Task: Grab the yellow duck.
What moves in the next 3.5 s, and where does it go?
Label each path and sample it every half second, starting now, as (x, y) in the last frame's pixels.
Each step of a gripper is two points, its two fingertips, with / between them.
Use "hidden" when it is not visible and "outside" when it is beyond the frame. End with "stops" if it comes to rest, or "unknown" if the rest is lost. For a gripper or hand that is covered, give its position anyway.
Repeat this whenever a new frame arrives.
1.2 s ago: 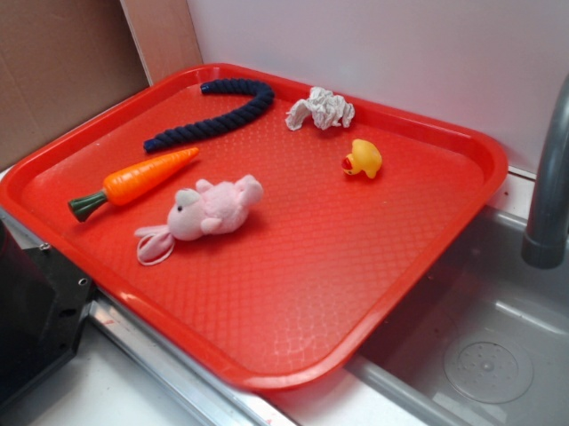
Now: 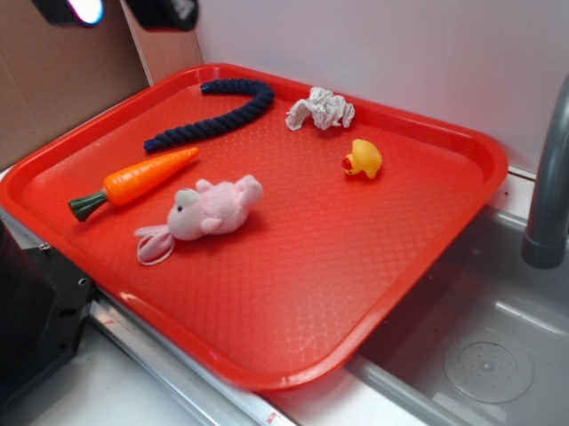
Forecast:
yellow rubber duck: (363, 159) (363, 159) (363, 159) (363, 159) (363, 159) (362, 159) (331, 109) (300, 59)
robot's right gripper: (102, 27)/(175, 29) (188, 72)/(269, 63) (287, 120)/(365, 120) (324, 139)/(396, 141) (336, 151)/(396, 155) (350, 154)/(381, 156) (341, 137)/(370, 138) (272, 28)/(301, 28)

